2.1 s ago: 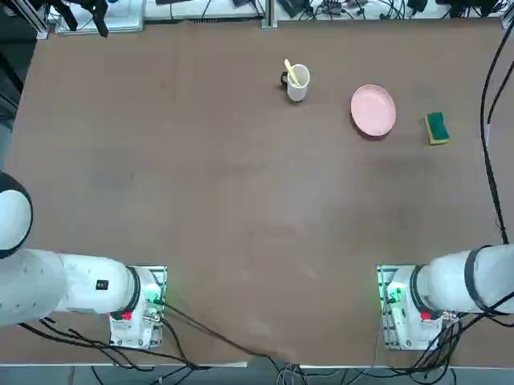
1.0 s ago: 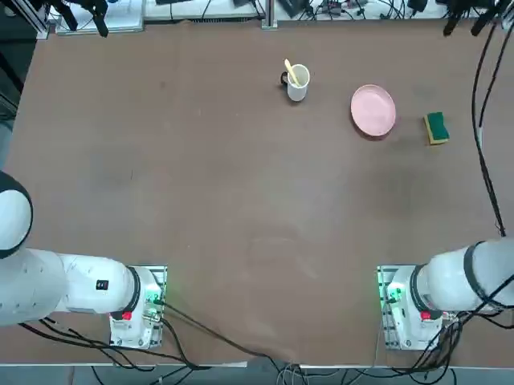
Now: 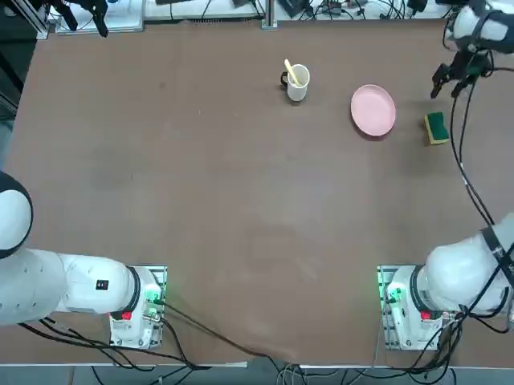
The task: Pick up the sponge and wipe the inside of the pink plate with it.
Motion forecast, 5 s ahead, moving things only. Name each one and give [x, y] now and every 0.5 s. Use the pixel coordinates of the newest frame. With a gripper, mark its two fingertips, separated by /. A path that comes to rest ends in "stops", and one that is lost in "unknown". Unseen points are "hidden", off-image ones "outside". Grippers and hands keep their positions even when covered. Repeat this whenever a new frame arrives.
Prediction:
green and yellow sponge: [437, 128] [437, 128] [437, 128] [437, 128] [438, 126] [438, 125] [417, 118] [389, 109] [367, 105] [367, 114] [376, 118]
right gripper: [433, 98]/[454, 97] [431, 115]/[451, 115] [430, 126]/[449, 126] [431, 129]/[449, 128] [432, 128]/[447, 127] [432, 127]/[445, 127] [411, 120]/[423, 120] [383, 110]/[394, 112] [361, 106]/[372, 108] [361, 115]/[372, 117] [371, 118]/[382, 120]

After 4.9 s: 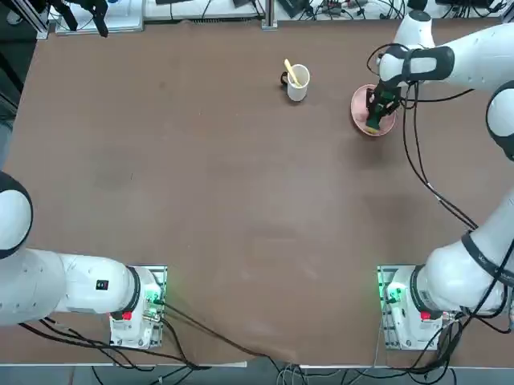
green and yellow sponge: [373, 118] [383, 119] [384, 112] [382, 108] [375, 105] [367, 103] [364, 107] [365, 114] [370, 117] [381, 115] [381, 111]
right gripper: [369, 118]/[379, 120] [378, 119]/[390, 120] [380, 112]/[391, 113] [377, 109]/[388, 110] [370, 106]/[381, 107] [361, 103]/[373, 104] [359, 107]/[370, 109] [361, 113]/[372, 115] [365, 116]/[376, 118] [376, 115]/[387, 117] [376, 111]/[387, 113]

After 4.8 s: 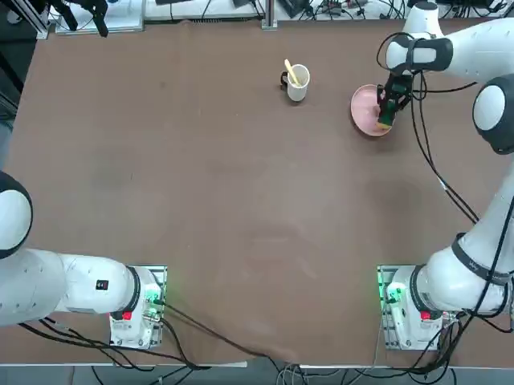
green and yellow sponge: [385, 114] [377, 108] [368, 105] [363, 108] [364, 116] [376, 123] [388, 116] [412, 106] [436, 102] [440, 121] [443, 131]
right gripper: [381, 114]/[392, 115] [372, 108]/[383, 110] [363, 105]/[374, 106] [358, 108]/[369, 110] [359, 116]/[370, 118] [372, 122]/[383, 124] [383, 116]/[394, 117] [407, 105]/[418, 107] [429, 103]/[441, 104] [433, 122]/[445, 122] [433, 133]/[450, 133]

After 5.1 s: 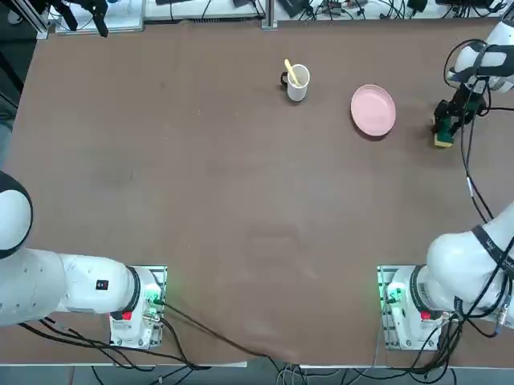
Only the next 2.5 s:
right gripper: [433, 133]/[451, 133] [440, 103]/[461, 105] [454, 36]/[478, 38] outside outside outside

